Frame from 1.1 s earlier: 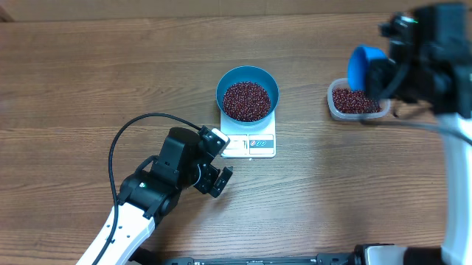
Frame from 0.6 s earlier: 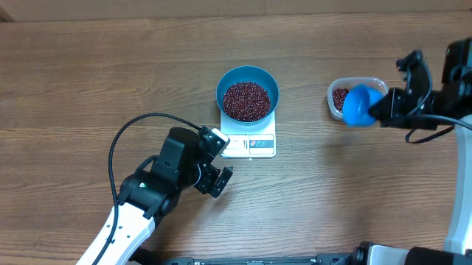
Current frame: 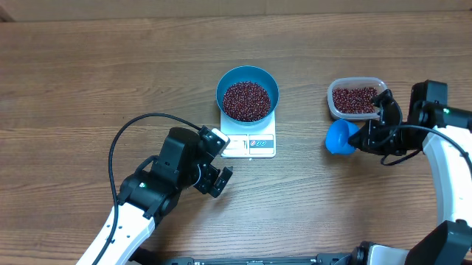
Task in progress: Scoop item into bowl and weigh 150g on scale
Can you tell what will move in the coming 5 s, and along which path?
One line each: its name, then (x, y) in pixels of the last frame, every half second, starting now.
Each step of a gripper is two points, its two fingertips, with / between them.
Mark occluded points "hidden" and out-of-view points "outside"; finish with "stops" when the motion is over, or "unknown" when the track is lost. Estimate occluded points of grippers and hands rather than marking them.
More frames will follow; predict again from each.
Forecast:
blue measuring scoop: (350, 138) (345, 144) (342, 149) (346, 151) (349, 158) stops
robot's right gripper: (350, 142)/(350, 142) (342, 154)/(342, 154) (340, 152)/(349, 155) (350, 152)/(373, 162) (357, 151)/(391, 167) (360, 125)/(394, 143) (349, 107)/(387, 115) (341, 134)/(379, 135) (360, 128)/(408, 123) (351, 132)/(397, 125) (327, 148)/(367, 137)

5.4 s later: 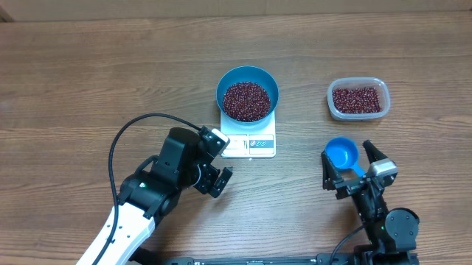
robot's left gripper: (200, 149)/(230, 171) (200, 149)/(230, 171) (200, 149)/(230, 171) (199, 150)/(229, 172) (171, 116)/(208, 135) (128, 129)/(172, 138) (132, 148)/(173, 155) stops

